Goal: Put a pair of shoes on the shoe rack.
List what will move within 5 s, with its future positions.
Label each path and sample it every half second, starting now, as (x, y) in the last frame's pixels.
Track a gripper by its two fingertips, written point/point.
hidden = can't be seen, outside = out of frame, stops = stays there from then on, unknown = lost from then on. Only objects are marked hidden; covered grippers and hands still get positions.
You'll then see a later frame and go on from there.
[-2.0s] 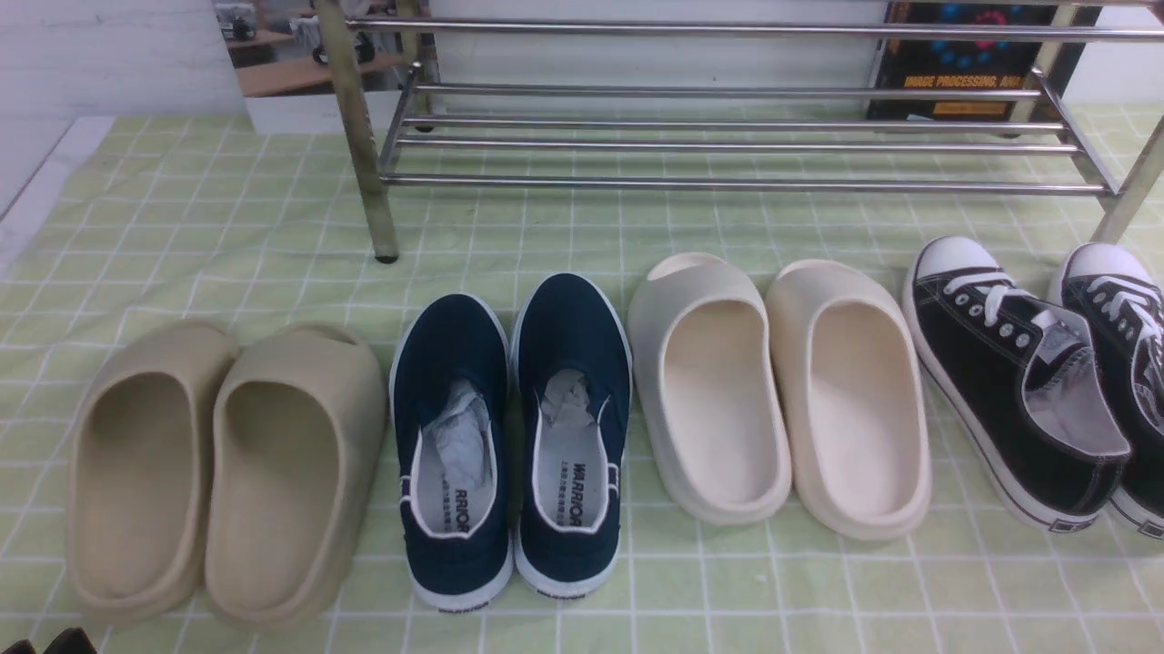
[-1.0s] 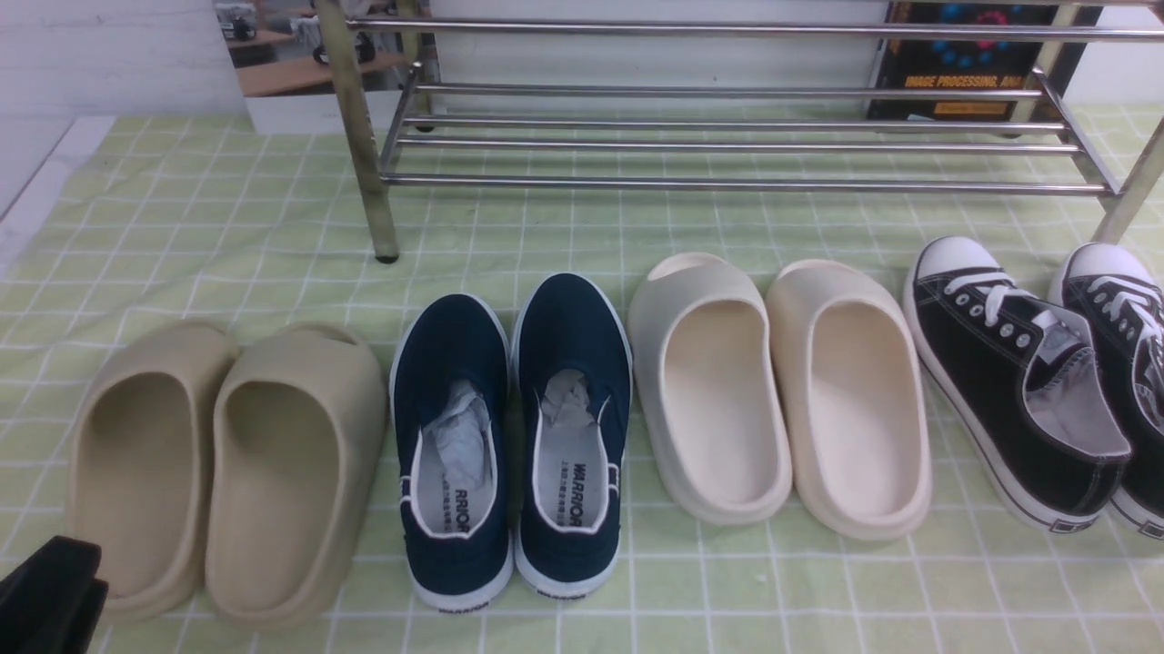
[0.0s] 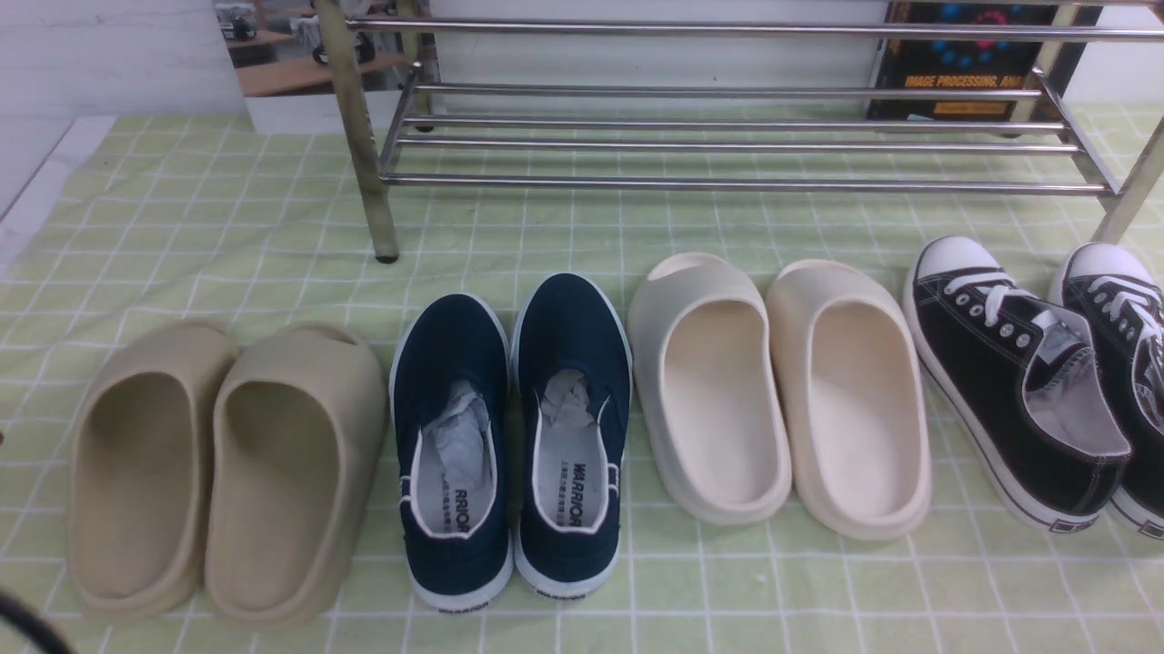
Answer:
navy slip-on shoe: (453, 449) (453, 449) (453, 449) (453, 449) (450, 425) (446, 386) (442, 347) (458, 228) (509, 173) (515, 134) (512, 120)
robot's left gripper: outside (7, 339)/(7, 339) (56, 321)/(56, 321) (305, 452)/(337, 454) (384, 488)/(446, 490) (411, 504)/(427, 506) (398, 341)/(406, 342) (414, 240)/(421, 239) (480, 179)/(486, 177) (492, 146)/(497, 144) (496, 158)/(502, 157)

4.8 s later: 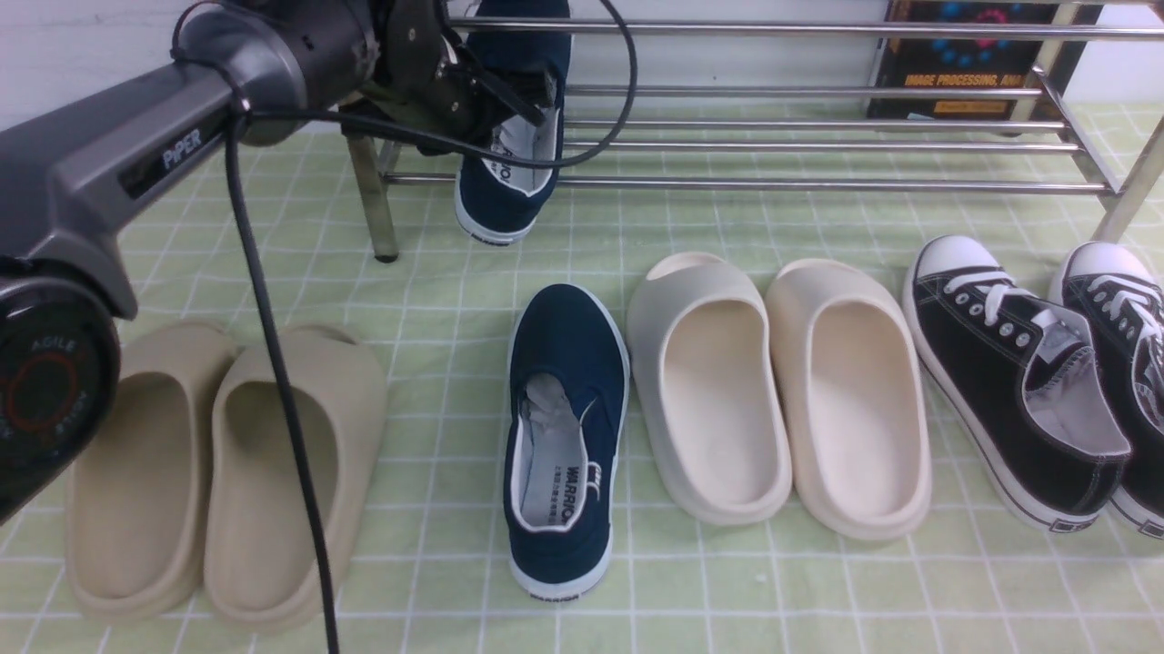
robot's left gripper: (492, 135)/(498, 134) (498, 156)/(504, 155) (491, 130)/(520, 124) (432, 90)/(453, 88) (567, 250)/(567, 250) (530, 207)/(530, 207) (500, 201)/(521, 203) (388, 64)/(454, 69) (332, 361)/(404, 361) (487, 512)/(540, 523) (509, 484)/(565, 487)

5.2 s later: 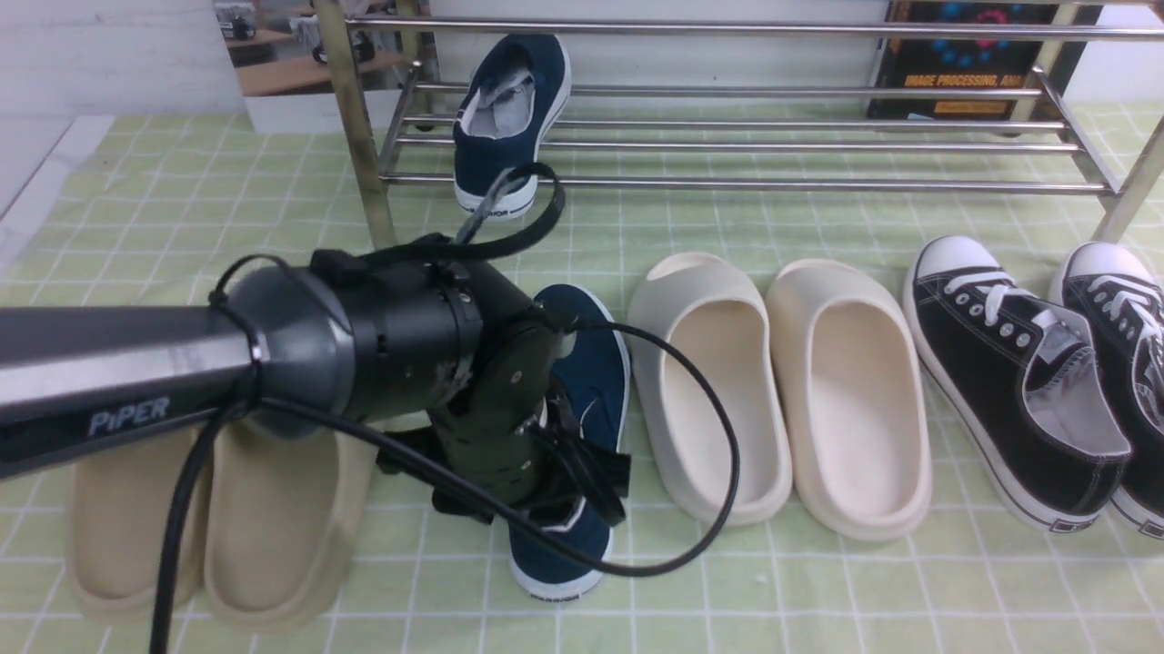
navy slip-on shoe: (566, 441) (544, 405) (598, 249) (597, 216) (602, 180) (607, 144) (613, 107) (615, 124) stops
robot's left gripper: (508, 515)/(560, 519) (511, 433)/(513, 434) (543, 262)/(546, 262) (560, 241)/(562, 240) (614, 178)/(616, 178) (621, 140)/(623, 140) (601, 137)/(603, 137) (600, 135)/(613, 132) (568, 118)/(601, 110) (587, 54)/(593, 53) (618, 221)/(623, 222)

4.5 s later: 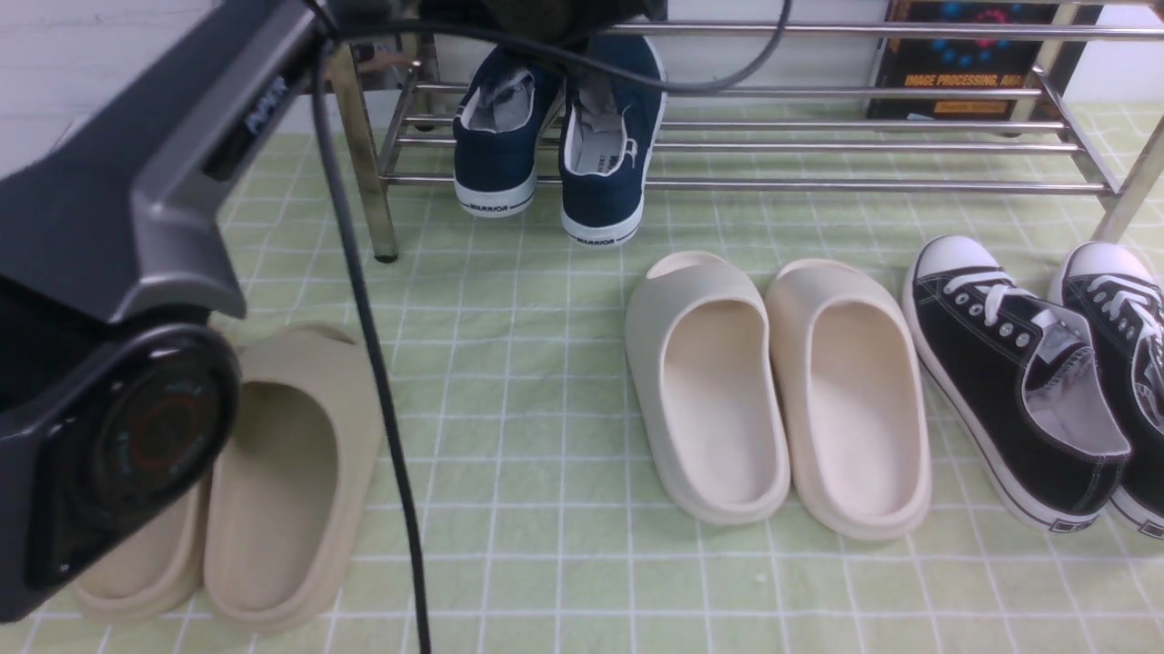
robot's left gripper: (587, 54)/(593, 53) (618, 221)/(623, 222) (622, 184)/(626, 184) (594, 171)/(599, 171) outside (23, 59)/(39, 58) outside outside outside (72, 625)/(72, 625) (69, 652)/(69, 652)

